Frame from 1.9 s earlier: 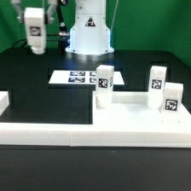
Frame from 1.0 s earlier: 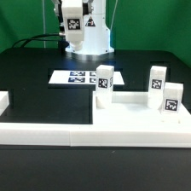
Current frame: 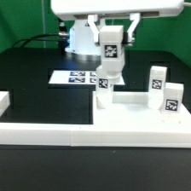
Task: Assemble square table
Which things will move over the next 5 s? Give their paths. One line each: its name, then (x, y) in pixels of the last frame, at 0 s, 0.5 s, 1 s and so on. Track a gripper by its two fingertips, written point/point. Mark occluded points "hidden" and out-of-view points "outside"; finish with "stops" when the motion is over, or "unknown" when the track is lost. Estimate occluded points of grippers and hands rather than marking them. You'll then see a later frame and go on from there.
white table leg with marker tags: (113, 53) (111, 57) (110, 68) (110, 79) (110, 85) (107, 92) (108, 98) (108, 98) (109, 99) stops
gripper: (102, 46)/(120, 46) (102, 46)/(120, 46) (104, 45)/(122, 45) (104, 70)/(120, 71) (104, 78)/(120, 79) (101, 84)/(117, 86) (102, 91)/(118, 93) (101, 91)/(118, 93) (92, 90)/(128, 94) (91, 90)/(128, 95) (90, 75)/(128, 78)

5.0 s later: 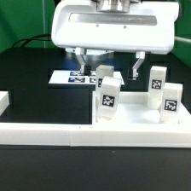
white table leg with marker tags: (109, 99) (109, 99) (108, 99) (109, 99) (106, 98) (104, 98) (100, 98) (104, 99) stops
gripper: (90, 75)/(128, 78) (86, 77)/(124, 80) (83, 78)/(121, 82) (84, 88)/(122, 92) (90, 89)/(115, 92) (95, 89)/(110, 93) (92, 93)/(101, 98) (102, 91)/(102, 96) (103, 90)/(104, 98) (101, 87)/(123, 96) (92, 91)/(128, 95)

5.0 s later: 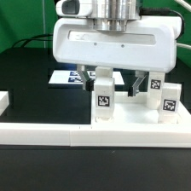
gripper: (92, 91)/(128, 95) (90, 91)/(126, 95) (101, 93)/(116, 95) (105, 91)/(109, 95) (111, 92)/(108, 95) (105, 87)/(115, 93) (99, 89)/(121, 94) (97, 92)/(129, 97) (104, 93)/(115, 97) (112, 93)/(111, 99) (114, 93)/(107, 99)

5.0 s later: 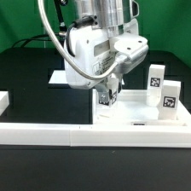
gripper: (114, 93)/(107, 99) (109, 89)/(109, 102) (101, 90)/(115, 102) (94, 92)/(121, 100) (104, 93)/(111, 99) (110, 95)/(105, 101) (112, 94)/(107, 103) (103, 92)/(115, 103) (91, 94)/(124, 99) (99, 95)/(113, 99) (103, 94)/(105, 99)

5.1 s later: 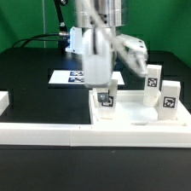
gripper: (104, 94)/(104, 99) (108, 95)/(101, 100) (108, 94)/(111, 104) (99, 95)/(122, 103) (101, 96)/(125, 102) (106, 97)/(114, 102) (113, 98)/(107, 104) (114, 98)/(106, 104) (108, 96)/(112, 107) (100, 97)/(127, 105) (99, 100)/(120, 105)

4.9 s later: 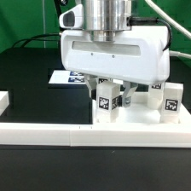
gripper: (98, 100)/(120, 105) (102, 100)/(109, 105) (107, 100)/(104, 105) (110, 100)/(101, 105) (109, 99)/(100, 104) (117, 95)/(110, 104) (119, 93)/(118, 103) (125, 85)/(125, 94) (125, 83)/(126, 92) (102, 90)/(119, 97) (95, 93)/(124, 100)

